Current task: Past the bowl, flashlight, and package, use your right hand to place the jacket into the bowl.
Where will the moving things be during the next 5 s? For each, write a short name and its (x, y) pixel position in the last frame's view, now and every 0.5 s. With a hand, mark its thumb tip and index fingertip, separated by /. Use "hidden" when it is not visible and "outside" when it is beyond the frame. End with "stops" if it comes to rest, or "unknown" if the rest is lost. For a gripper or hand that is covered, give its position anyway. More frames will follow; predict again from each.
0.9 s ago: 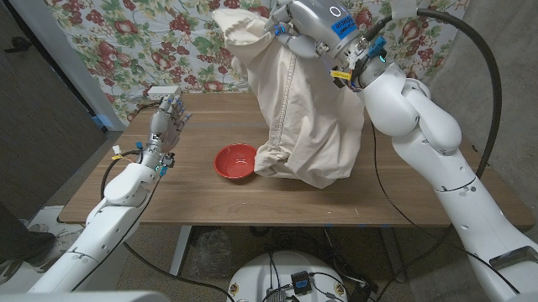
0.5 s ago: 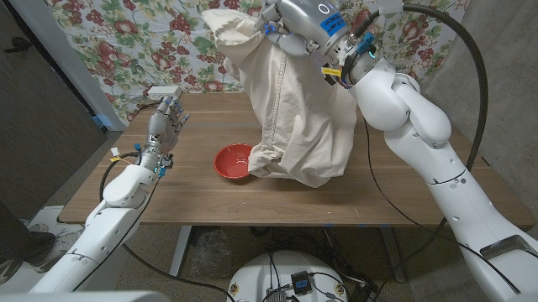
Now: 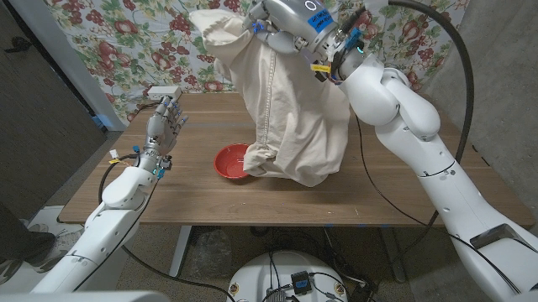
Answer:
cream jacket: (288, 104) (278, 107) (273, 113) (270, 119) (268, 125) (267, 131) (266, 135) (265, 139) (265, 143) (264, 146) (263, 149)
right robot hand: (250, 26)/(244, 27) (236, 29)/(230, 31) (229, 38)/(223, 39) (224, 49)/(219, 51) (222, 58)/(217, 60) (220, 68)/(216, 68) (219, 74)/(216, 75) (218, 81)/(215, 82) (218, 88)/(214, 88) (217, 93)/(213, 94) (216, 99)/(212, 100)

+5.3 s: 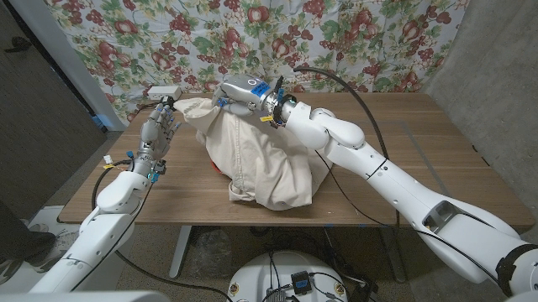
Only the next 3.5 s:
right robot hand: (215, 102)/(212, 103) (214, 105)/(210, 106) (215, 115)/(203, 106) (212, 121)/(200, 103) (206, 123)/(199, 100) (202, 121)/(198, 95) (201, 120)/(197, 91) (201, 119)/(197, 87)

